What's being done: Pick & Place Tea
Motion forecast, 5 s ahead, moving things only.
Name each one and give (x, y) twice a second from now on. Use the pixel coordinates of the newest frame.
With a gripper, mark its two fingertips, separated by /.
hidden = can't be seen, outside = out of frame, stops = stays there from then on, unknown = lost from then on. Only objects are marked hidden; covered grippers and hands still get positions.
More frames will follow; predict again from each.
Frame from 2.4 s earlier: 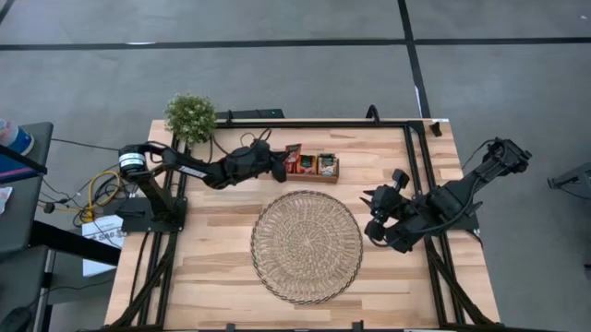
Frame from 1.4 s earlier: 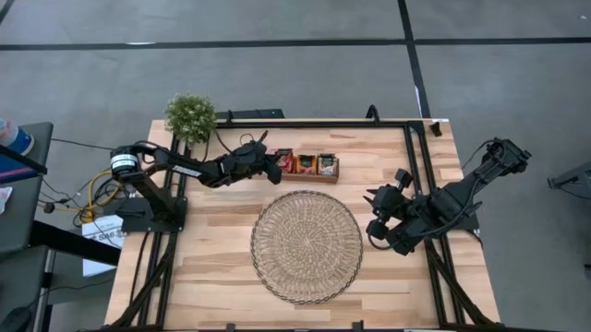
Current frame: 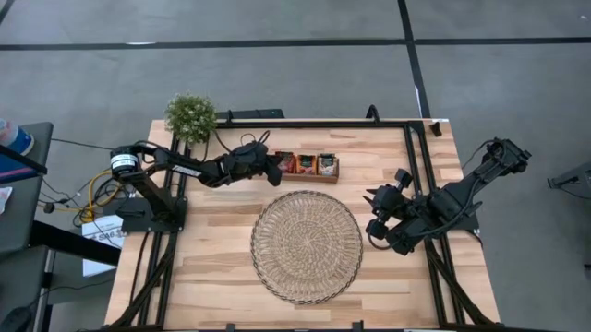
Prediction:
robot's left gripper: (282, 157)/(283, 158) (282, 153)/(286, 158) (289, 154)/(292, 158) (290, 155)/(293, 161) (290, 147)/(292, 153) (286, 143)/(288, 149) (285, 141)/(286, 148) (259, 149)/(262, 154) (237, 173)/(238, 178) (232, 173)/(234, 177) (241, 176)/(242, 181)
robot's right gripper: (364, 196)/(366, 191) (364, 196)/(366, 191) (363, 196)/(366, 191) (363, 195)/(366, 190) (363, 195)/(366, 190) (363, 195)/(366, 191) (363, 195)/(366, 190) (378, 186)/(381, 182) (389, 185)/(392, 180) (400, 162)/(402, 158) (393, 183)/(392, 183)

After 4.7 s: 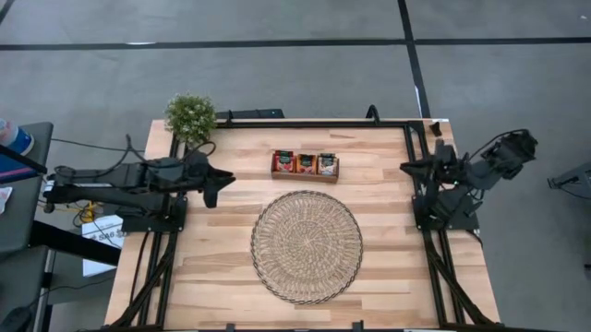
robot's left gripper: (234, 174)/(235, 178) (243, 181)/(244, 186) (230, 179)/(230, 184) stops
robot's right gripper: (400, 167)/(400, 165) (396, 182)/(395, 181) (396, 175)/(396, 175) (385, 196)/(384, 195) (378, 191)/(378, 190) (381, 181)/(381, 180) (372, 185)/(372, 184) stops

